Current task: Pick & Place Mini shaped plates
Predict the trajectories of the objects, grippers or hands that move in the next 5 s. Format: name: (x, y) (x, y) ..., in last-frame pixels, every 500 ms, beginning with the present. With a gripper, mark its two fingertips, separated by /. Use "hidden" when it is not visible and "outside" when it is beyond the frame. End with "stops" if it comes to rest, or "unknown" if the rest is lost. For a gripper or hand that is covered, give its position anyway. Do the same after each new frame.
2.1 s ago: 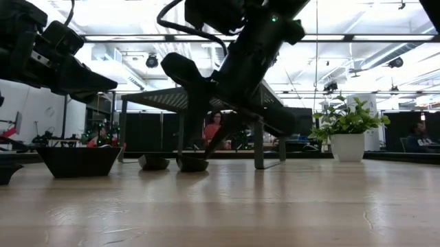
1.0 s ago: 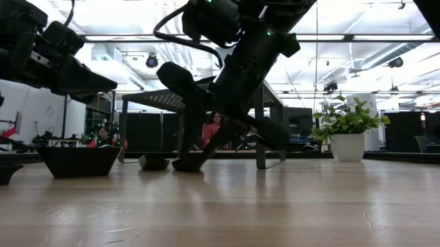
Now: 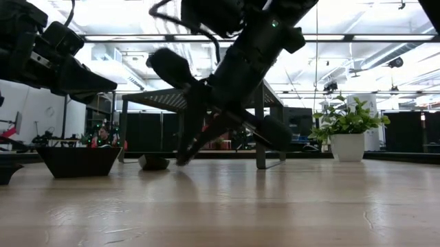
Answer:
small black rounded plate: (185, 156) (171, 76) (166, 16) (190, 36) (194, 60) (193, 68) (192, 75) (196, 79) (199, 83) stops
robot's right gripper: (178, 157)/(180, 158) (159, 83)/(160, 84) outside (198, 15)/(198, 16) (200, 42)/(201, 43) (200, 47)/(201, 48) (198, 48)/(201, 52) (191, 20)/(194, 25) outside outside outside

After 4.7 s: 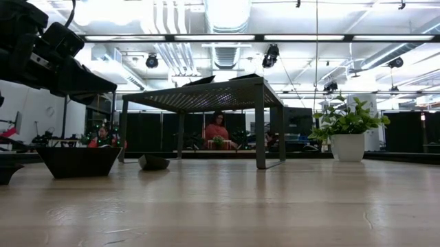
black square plate: (79, 162) (79, 162) (79, 162) (79, 162) (79, 162) (79, 162) (79, 162) (79, 162) (81, 160) (93, 152) (145, 89)
robot's left gripper: (112, 90)/(112, 90) (111, 91)/(111, 91) (112, 90)/(112, 90) (121, 77)/(121, 77) (121, 74)/(120, 69) (107, 92)/(107, 85) (109, 100)/(107, 92) (87, 133)/(83, 129) (83, 144)/(81, 143) (85, 129)/(85, 129) (137, 52)/(137, 52)
robot's right gripper: outside outside (332, 23)/(332, 23) (348, 38)/(348, 38) (347, 49)/(347, 49) (346, 57)/(346, 57) stops

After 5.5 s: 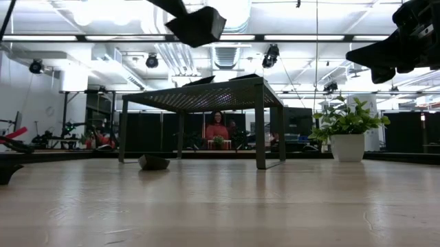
black square plate: (197, 27) (226, 38) (242, 49) (246, 65) (245, 75) (245, 79) stops
robot's left gripper: (186, 17)/(186, 17) (221, 28)/(221, 28) (232, 42)/(232, 42) (238, 64)/(238, 64) (237, 65)/(237, 65) (236, 66)/(236, 68) (226, 56)/(227, 58) (202, 46)/(200, 44) (160, 90)/(154, 90) (51, 110)/(29, 105) outside

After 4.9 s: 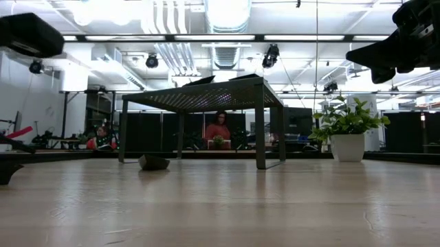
black flared square plate: (3, 174) (3, 174) (3, 174) (4, 174) (9, 173) (48, 129) (146, 43) (205, 38) (241, 50) (247, 57) (247, 62)
robot's left gripper: outside outside outside outside outside outside (142, 27)/(142, 27) (191, 37)/(191, 37) (231, 47)/(231, 47) (234, 60)/(234, 60) (237, 66)/(237, 66)

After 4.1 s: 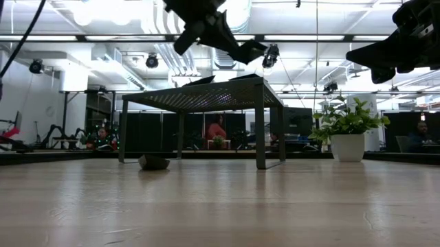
black flared square plate: (247, 52) (247, 58) (247, 63) (247, 69) (247, 69) (247, 75) stops
robot's left gripper: (236, 49)/(236, 49) (236, 61)/(236, 61) (237, 65)/(237, 66) (236, 65)/(236, 65) (237, 65)/(237, 66) (234, 59)/(233, 64) (217, 32)/(215, 34) (136, 8)/outside outside outside outside

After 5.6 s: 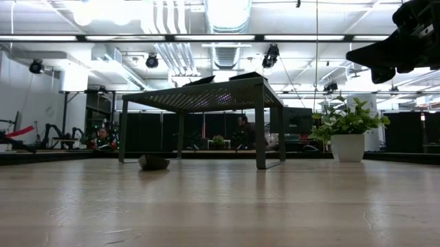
black flared square plate: hidden hidden (14, 110) (111, 85) (207, 61) (247, 67) (251, 69) (252, 71) (249, 75) stops
robot's left gripper: outside outside outside (155, 15)/(155, 15) (213, 41)/(213, 41) (234, 60)/(234, 60) (237, 64)/(237, 64) (238, 65)/(238, 65) (237, 59)/(233, 63) (199, 52)/(194, 55) (139, 107)/(131, 111)

